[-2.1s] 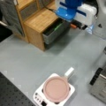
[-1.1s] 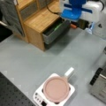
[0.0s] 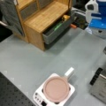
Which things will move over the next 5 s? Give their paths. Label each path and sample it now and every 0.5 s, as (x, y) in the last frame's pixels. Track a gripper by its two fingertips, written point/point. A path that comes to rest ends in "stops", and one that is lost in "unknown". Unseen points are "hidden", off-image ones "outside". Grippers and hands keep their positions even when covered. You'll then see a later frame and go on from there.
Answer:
glass oven door with black frame: (104, 61) (104, 61) (104, 61) (104, 61) (104, 59) (102, 56) (99, 54) (96, 54) (94, 55) stops
gripper: (101, 31)/outside outside outside outside outside (101, 45)/outside (89, 45)/(104, 45) (84, 45)/(97, 45) (79, 44)/(91, 44) (78, 44)/(91, 43) (81, 46)/(95, 45)

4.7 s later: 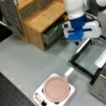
gripper: (79, 44)/(92, 44) (84, 46)/(98, 45) (86, 48)/(101, 43) (89, 48)/(103, 41) (96, 50)/outside (103, 54)/outside outside outside outside outside outside

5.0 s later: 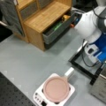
metal oven tray: (104, 64) (103, 63) (102, 61) (100, 59) (98, 57) (98, 58) stops
gripper: outside outside (104, 52)/outside (101, 50)/(103, 49) (98, 48)/(100, 46) (96, 50)/(102, 45) (93, 52)/(104, 43) (91, 52)/(103, 43) (90, 49)/(102, 41) (88, 48)/(101, 41) (88, 46)/(102, 42)

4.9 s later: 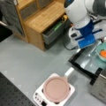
teal bowl: (104, 52) (104, 52) (104, 52) (104, 52) (104, 52) (104, 51) (104, 49) (102, 48) (97, 47) (88, 49) (77, 51)
orange toy carrot: (104, 53) (104, 53) (104, 53) (104, 53) (104, 53) (104, 52) (104, 50) (103, 49) (97, 48) (89, 50) (79, 53)
gripper: (88, 46)/(102, 41) (89, 46)/(104, 44) (90, 46)/(104, 46) (90, 46)/(104, 46) (92, 47)/(104, 47) (97, 48)/(99, 48) (98, 48)/(98, 48) (95, 44)/(95, 44) (89, 43)/(89, 43) (78, 43)/(78, 43) (67, 46)/(67, 46)

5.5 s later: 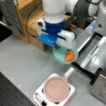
teal bowl: (66, 53) (51, 58) (36, 63) (33, 65) (32, 67) (31, 68) stops
orange toy carrot: (70, 56) (55, 61) (41, 66) (38, 67) (37, 69) (37, 70) stops
gripper: (57, 47)/(57, 47) (39, 51)/(39, 51) (28, 57)/(29, 57) (26, 59)/(26, 59) (26, 60)/(26, 60) (24, 62)/(27, 64) (20, 60)/(29, 67) (18, 60)/(28, 67) (17, 60)/(27, 66) (21, 57)/(32, 64) (34, 54)/(44, 62)

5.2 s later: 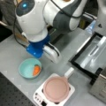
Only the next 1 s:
gripper: (41, 52)/(52, 60) (55, 45)/(67, 53) (58, 44)/(69, 52)

